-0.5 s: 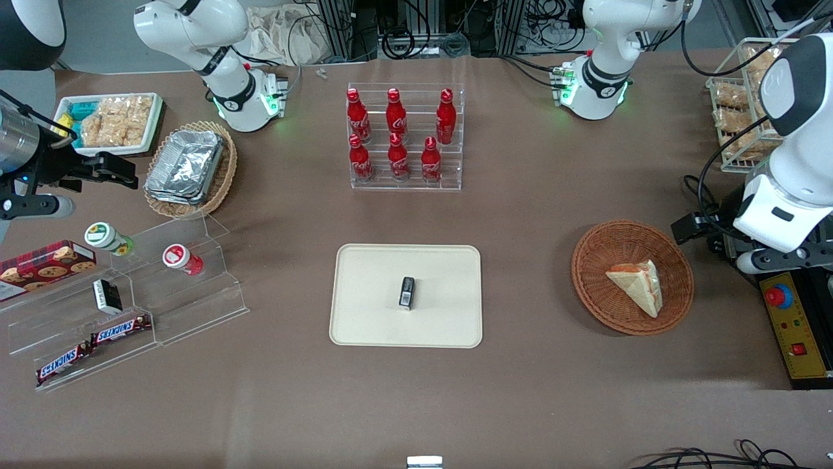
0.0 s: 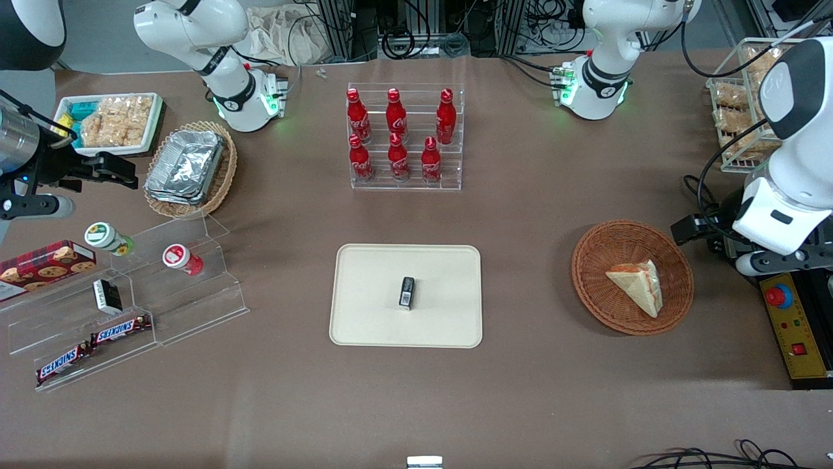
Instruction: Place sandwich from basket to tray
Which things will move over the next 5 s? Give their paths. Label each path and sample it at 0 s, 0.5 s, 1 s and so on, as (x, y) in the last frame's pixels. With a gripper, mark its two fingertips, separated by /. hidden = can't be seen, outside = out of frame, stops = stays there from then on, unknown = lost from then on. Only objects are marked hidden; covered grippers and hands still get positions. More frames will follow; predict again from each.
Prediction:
triangular wrapped sandwich: (638, 285) (638, 285) (638, 285) (638, 285) (638, 285) (638, 285) (642, 286) (652, 288) (647, 290) (545, 287) (471, 298)
gripper: (680, 250)/(730, 242) (680, 258)/(714, 233) (659, 278)/(685, 248) (644, 278)/(669, 249) (638, 287)/(660, 259) (631, 283)/(652, 257) (634, 283)/(646, 269) (655, 282)/(662, 275) (644, 281)/(651, 278) (543, 268)/(551, 267) (464, 284)/(470, 284)

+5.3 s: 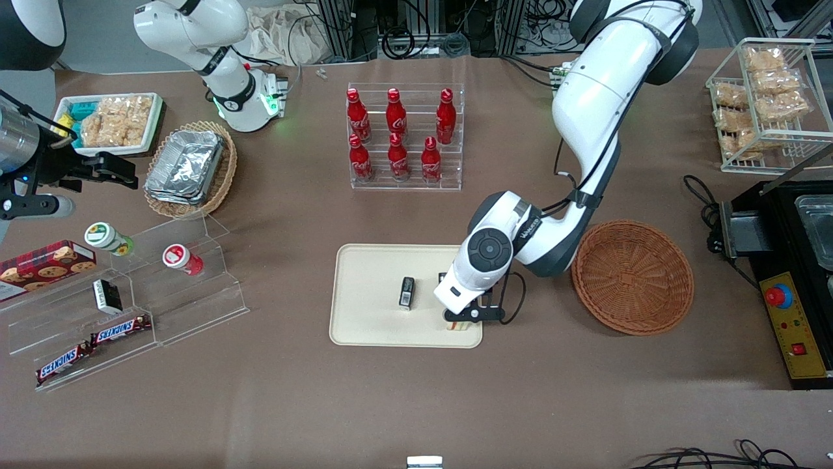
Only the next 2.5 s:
gripper: (460, 290)/(466, 290) (448, 293)/(470, 292) (451, 305)/(488, 302) (513, 295)/(556, 286) (589, 255)/(633, 239) (651, 233)/(696, 221)

